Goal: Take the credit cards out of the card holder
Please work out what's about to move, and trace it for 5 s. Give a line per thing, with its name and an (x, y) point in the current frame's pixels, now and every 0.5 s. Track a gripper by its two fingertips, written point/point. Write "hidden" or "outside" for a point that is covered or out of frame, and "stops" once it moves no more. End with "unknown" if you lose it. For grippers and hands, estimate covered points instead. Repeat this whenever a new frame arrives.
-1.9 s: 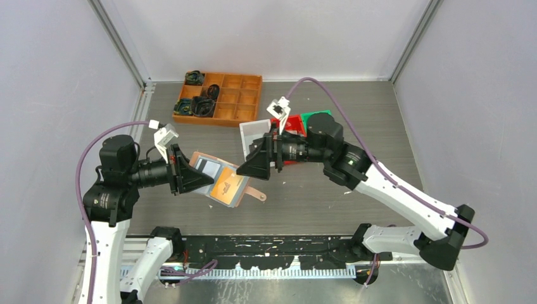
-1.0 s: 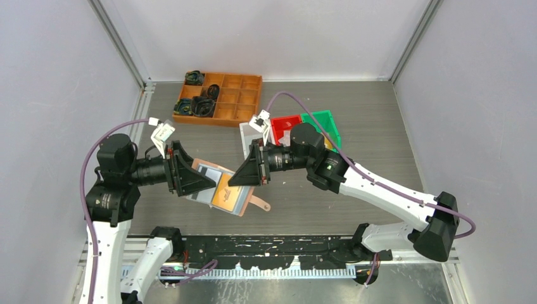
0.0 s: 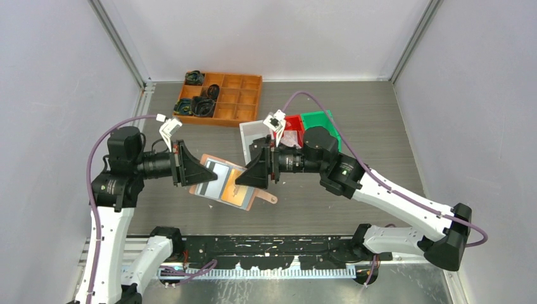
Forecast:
tan card holder: (225, 182) (222, 170) (221, 163) (222, 160) (222, 162) (221, 163) (219, 162) (216, 161) (214, 168) (217, 173) (221, 178)
white card with black stripe: (213, 178) (213, 168) (212, 161) (212, 160) (214, 162) (214, 163) (213, 163) (211, 164) (210, 170) (213, 173) (216, 176)
orange credit card: (235, 187) (235, 175) (235, 167) (237, 164) (238, 166) (237, 166) (231, 166) (225, 166) (222, 173) (229, 180) (236, 187)
robot's left gripper: (216, 172)/(217, 173) (213, 159)/(214, 160) (215, 158)/(216, 159) (216, 154)/(217, 155) (216, 157)/(217, 158) (216, 155)/(216, 156) (215, 153)/(216, 154) (216, 155)/(216, 156) (215, 163)/(217, 167) (214, 163)/(214, 164) (216, 167)/(216, 168)
robot's right gripper: (236, 179)/(242, 170) (236, 157)/(241, 154) (223, 166)/(226, 165) (216, 172)/(218, 171) (224, 168)/(228, 165) (220, 165)/(224, 162) (218, 164)/(220, 164) (219, 166)/(220, 166) (221, 168)/(221, 168) (218, 170)/(219, 170) (234, 165)/(241, 151)

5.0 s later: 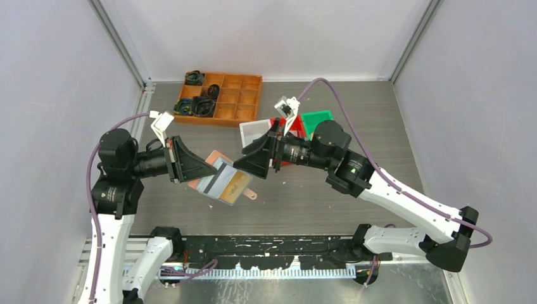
tan card holder: (221, 178) (221, 181) (226, 187) (229, 190) (227, 191) (225, 189) (219, 182) (214, 170) (214, 160) stops
white card with black stripe: (216, 176) (214, 179) (217, 183) (218, 185) (216, 187) (215, 185) (212, 180) (211, 169) (213, 160) stops
orange credit card: (236, 186) (235, 192) (238, 199) (238, 202) (235, 202) (233, 199) (230, 191) (228, 176) (230, 166) stops
robot's left gripper: (216, 168)/(216, 168) (216, 168)/(215, 169) (212, 167)/(214, 182) (212, 182)/(214, 191) (215, 187)/(216, 191) (219, 185)/(218, 189) (218, 182)/(218, 184) (215, 162)/(216, 163) (217, 154)/(218, 155) stops
robot's right gripper: (233, 164)/(241, 151) (227, 181)/(229, 169) (227, 181)/(227, 180) (228, 185)/(229, 184) (222, 185)/(223, 184) (222, 186)/(222, 184) (221, 176)/(226, 169) (231, 160)/(237, 159) (223, 162)/(226, 163) (218, 164)/(220, 165) (217, 164)/(217, 164)

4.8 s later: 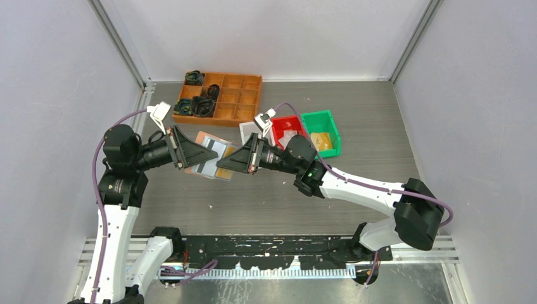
tan card holder: (212, 156) (216, 161) (216, 161) (216, 160) (216, 157) (215, 160) (214, 170) (214, 174) (213, 170) (213, 163) (213, 156)
white card with black stripe: (212, 158) (216, 161) (216, 161) (219, 160) (232, 160) (281, 136) (288, 138) (291, 142) stops
orange credit card: (226, 163) (233, 167) (234, 167) (236, 166) (235, 164) (230, 166) (227, 176) (226, 181) (227, 177) (229, 168) (231, 161)
robot's left gripper: (216, 153)/(218, 153) (218, 157)/(219, 157) (218, 156)/(219, 156) (218, 154)/(218, 154) (219, 153)/(219, 152) (216, 155)/(216, 156) (213, 166)/(214, 168) (212, 169)/(213, 172) (212, 168)/(213, 170) (212, 153)/(213, 155) (213, 149)/(213, 150)
robot's right gripper: (217, 163)/(217, 164) (224, 166)/(224, 166) (226, 166)/(226, 166) (220, 164)/(220, 165) (232, 166)/(232, 166) (286, 138)/(286, 138) (295, 141)/(295, 141) (288, 141)/(289, 141) (286, 129)/(299, 129) (252, 155)/(260, 149) (232, 174)/(230, 165)

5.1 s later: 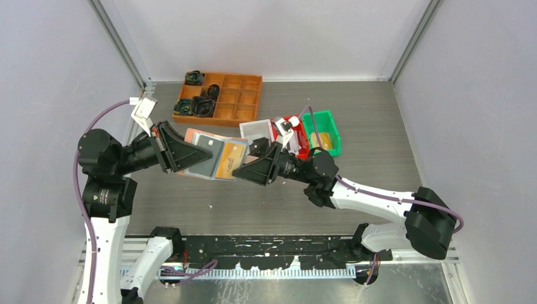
tan card holder: (213, 156) (217, 179) (219, 200) (207, 207) (208, 201) (215, 186) (220, 187) (227, 199) (231, 203) (230, 204) (231, 194)
orange credit card: (231, 160) (229, 178) (226, 194) (217, 198) (217, 191) (220, 174) (219, 176) (221, 190) (223, 196) (221, 197) (221, 187)
robot's left gripper: (212, 149)/(212, 150) (204, 153)/(215, 172) (206, 171)/(213, 197) (210, 184)/(213, 201) (214, 186)/(214, 188) (213, 156)/(214, 158) (212, 158)/(217, 166) (218, 178)/(218, 187) (218, 190)/(216, 199) (220, 203)/(219, 209) (220, 199)/(220, 202)
robot's right gripper: (232, 172)/(229, 166) (236, 176)/(237, 174) (236, 204)/(237, 201) (223, 205)/(224, 202) (221, 208)/(226, 191) (227, 180)/(234, 167) (224, 173)/(225, 171) (224, 190)/(225, 188) (225, 192)/(226, 189) (219, 202)/(220, 199) (221, 196)/(227, 183)

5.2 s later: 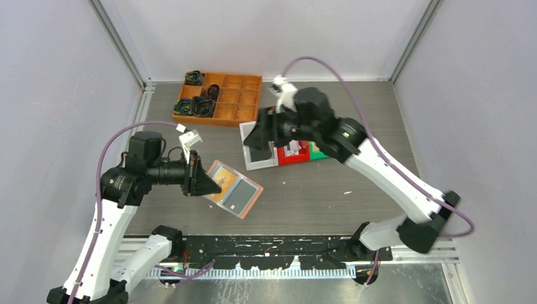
tan card holder: (231, 190) (231, 170) (232, 161) (229, 154) (229, 149) (227, 149) (225, 150) (228, 153) stops
orange credit card: (221, 183) (222, 165) (221, 156) (220, 151) (219, 146) (224, 149) (230, 154) (231, 156) (229, 156) stops
robot's left gripper: (219, 186)/(221, 188) (222, 164)/(224, 165) (223, 160)/(225, 160) (220, 152)/(222, 152) (222, 149)/(224, 149) (223, 152)/(225, 151) (223, 152)/(224, 153) (224, 155)/(224, 155) stops
robot's right gripper: (243, 145)/(259, 140) (234, 150)/(241, 152) (230, 153)/(234, 155) (227, 151)/(231, 155) (226, 148)/(228, 152) (228, 153)/(230, 155) (229, 156)/(231, 158) (235, 159)/(235, 160) (235, 162)/(235, 162) (231, 164)/(231, 164) (236, 167)/(236, 167)

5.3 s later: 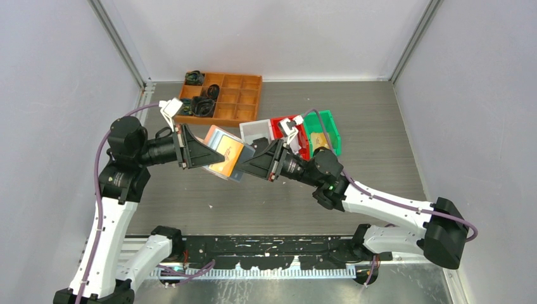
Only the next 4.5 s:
tan card holder: (227, 154) (227, 155) (226, 160) (227, 159) (223, 153) (227, 157) (227, 161) (226, 170) (223, 177) (222, 181)
orange credit card: (226, 156) (225, 156) (224, 159) (230, 162) (230, 160) (239, 164) (296, 144) (317, 140) (320, 141) (321, 141)
robot's left gripper: (224, 156)/(224, 157) (224, 158)/(224, 158) (223, 160)/(224, 161) (223, 160)/(224, 160) (223, 157)/(223, 157) (222, 158)/(222, 158) (219, 162)/(219, 164) (216, 171)/(216, 174) (215, 179)/(215, 183) (215, 181)/(215, 184)
robot's right gripper: (236, 164)/(236, 164) (236, 157)/(235, 157) (234, 157)/(234, 157) (240, 163)/(240, 163) (235, 163)/(235, 163) (247, 165)/(247, 165) (299, 148)/(299, 148) (324, 143)/(325, 143) (326, 128)/(326, 128) (319, 131)/(325, 132)

